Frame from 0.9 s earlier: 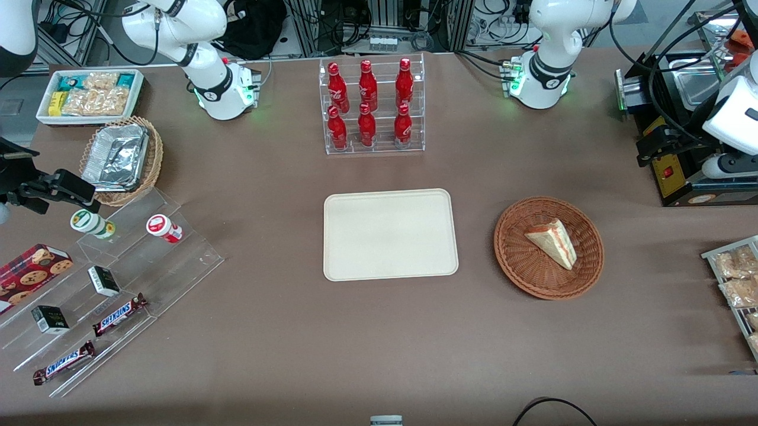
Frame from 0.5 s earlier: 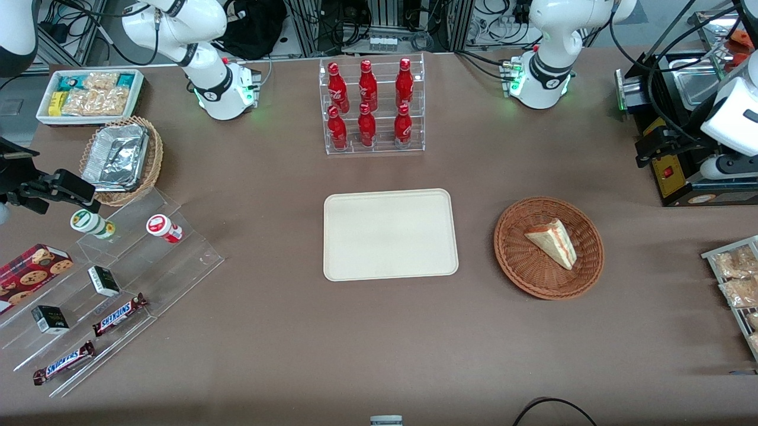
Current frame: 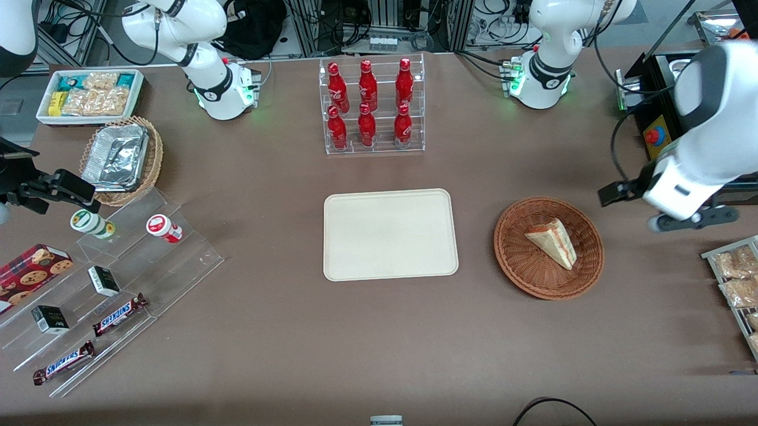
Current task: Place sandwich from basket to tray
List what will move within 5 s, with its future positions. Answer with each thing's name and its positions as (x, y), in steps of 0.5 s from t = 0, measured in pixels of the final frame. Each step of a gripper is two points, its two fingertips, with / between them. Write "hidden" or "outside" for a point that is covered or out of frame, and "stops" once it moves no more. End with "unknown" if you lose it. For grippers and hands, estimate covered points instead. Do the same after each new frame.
triangular sandwich: (553, 243) (553, 243) (553, 243) (553, 243) (553, 243) (554, 247) (535, 240) (480, 236) (412, 236) (393, 231) (390, 228)
gripper: (603, 202)/(646, 196) (571, 231)/(598, 211) (556, 233)/(575, 208) (548, 242)/(565, 217) (543, 245)/(559, 221) (548, 244)/(554, 234) (542, 234)/(546, 229) (462, 215)/(467, 212) (406, 219)/(410, 217) (389, 218)/(394, 217) (377, 215)/(397, 212)

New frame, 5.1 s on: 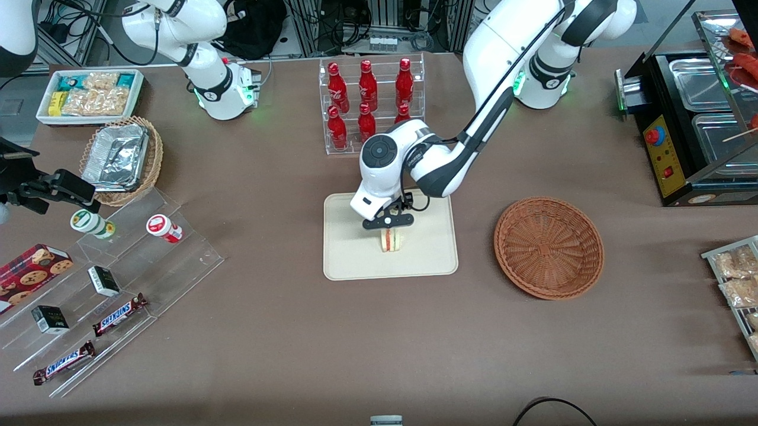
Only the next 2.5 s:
gripper: (375, 216)/(398, 213) (381, 216)/(415, 209) (473, 222)/(513, 207) (588, 186)/(634, 178) (626, 156)/(677, 155) (631, 154)/(684, 154)

